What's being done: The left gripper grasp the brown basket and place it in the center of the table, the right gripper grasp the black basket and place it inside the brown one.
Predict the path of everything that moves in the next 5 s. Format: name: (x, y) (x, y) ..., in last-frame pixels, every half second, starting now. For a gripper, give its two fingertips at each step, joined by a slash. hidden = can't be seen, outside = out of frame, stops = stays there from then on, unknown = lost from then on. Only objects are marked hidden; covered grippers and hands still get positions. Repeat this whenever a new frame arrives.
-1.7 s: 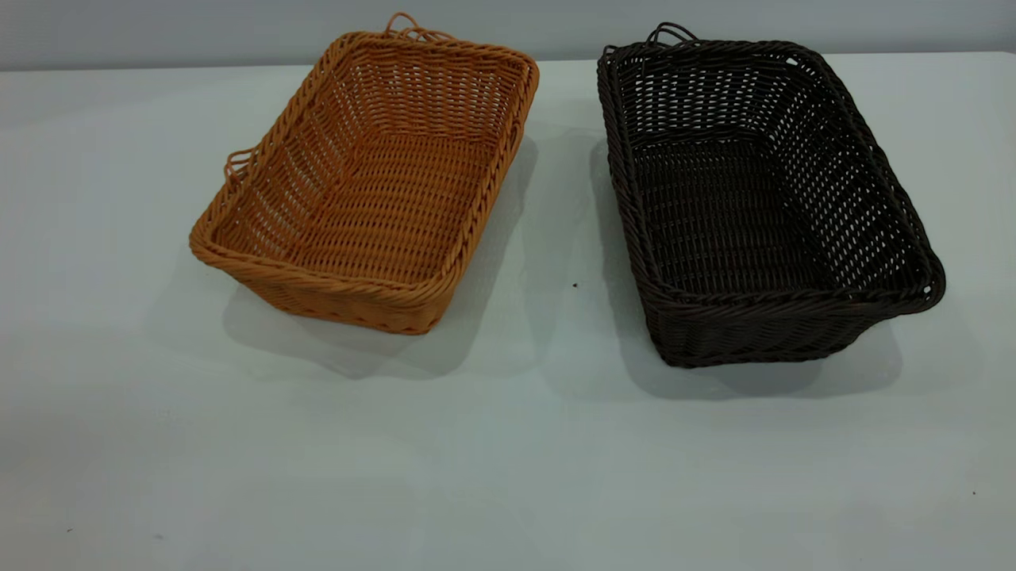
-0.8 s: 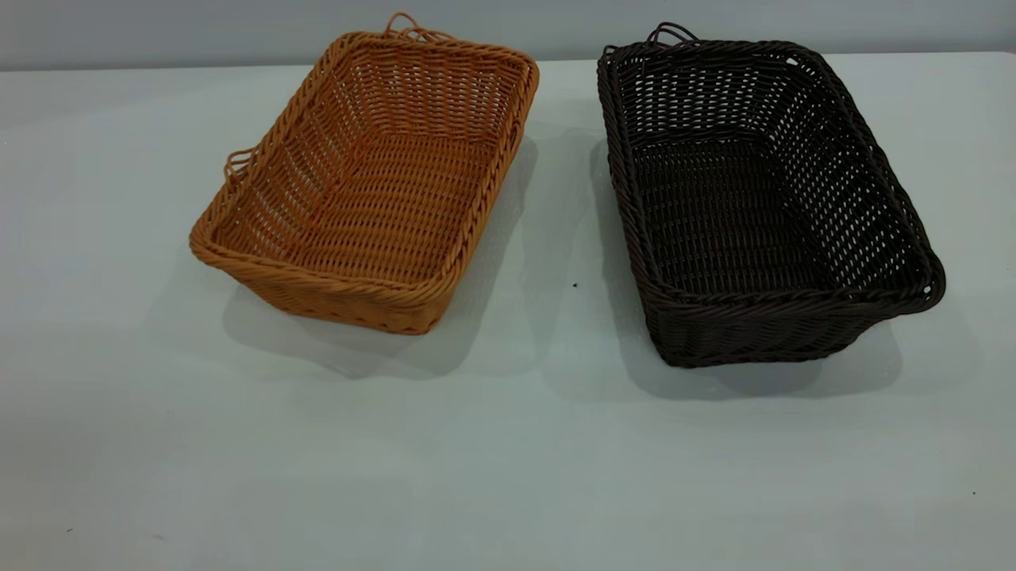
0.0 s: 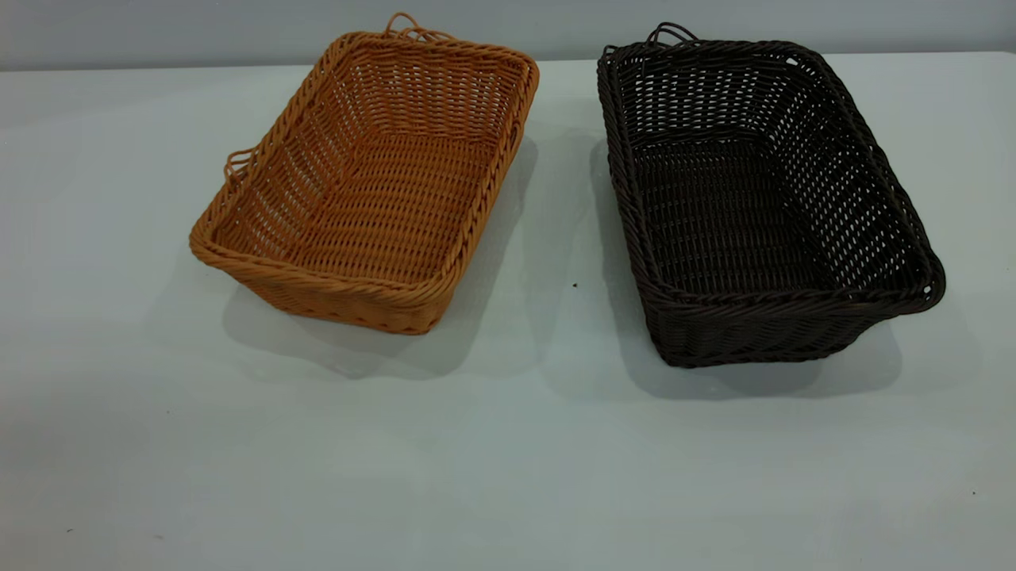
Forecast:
brown wicker basket: (371, 184) (371, 184) (371, 184) (371, 184) (371, 184) (371, 184) (371, 184) (371, 184) (381, 185) (381, 192) (393, 213)
black wicker basket: (759, 200) (759, 200) (759, 200) (759, 200) (758, 198) (758, 196) (759, 197) (759, 197) (754, 194) (775, 112) (797, 7)
robot's left gripper: outside outside outside outside outside/(2, 12) outside (118, 70)/(182, 68) (287, 145)/(338, 151) (313, 178)/(333, 180) (314, 178)/(321, 179) (358, 175)/(362, 180)
robot's right gripper: outside outside outside (751, 239)/(808, 325) (720, 251)/(755, 332) (719, 275)/(752, 344) (766, 303)/(796, 370) (762, 303)/(791, 370) (780, 323)/(792, 350) (805, 234)/(809, 245) outside/(881, 5)

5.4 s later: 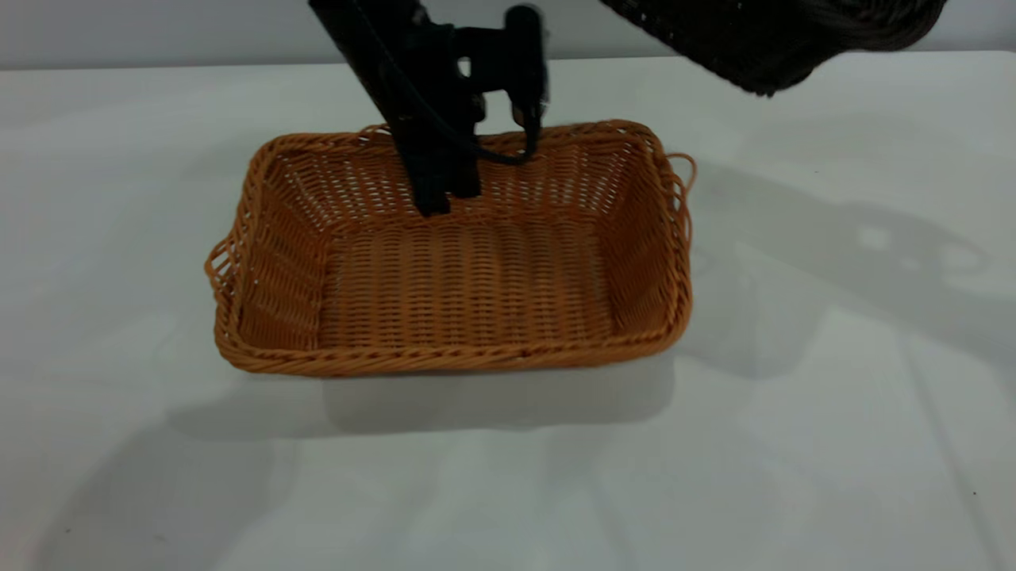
brown wicker basket: (457, 251) (466, 255) (478, 257) (479, 257) (482, 258) (485, 260) stops
black wicker basket: (762, 5) (770, 0) (858, 0) (728, 27) (620, 101) (514, 177) (486, 205) stops
robot's left gripper: (473, 186)/(473, 193) (492, 186)/(491, 197) (499, 107)/(500, 156) outside outside stops
robot's right gripper: outside outside outside (833, 41)/(841, 51) (651, 149)/(660, 153) (658, 211)/(669, 215) (624, 208)/(678, 224) (713, 89)/(784, 92) outside outside outside

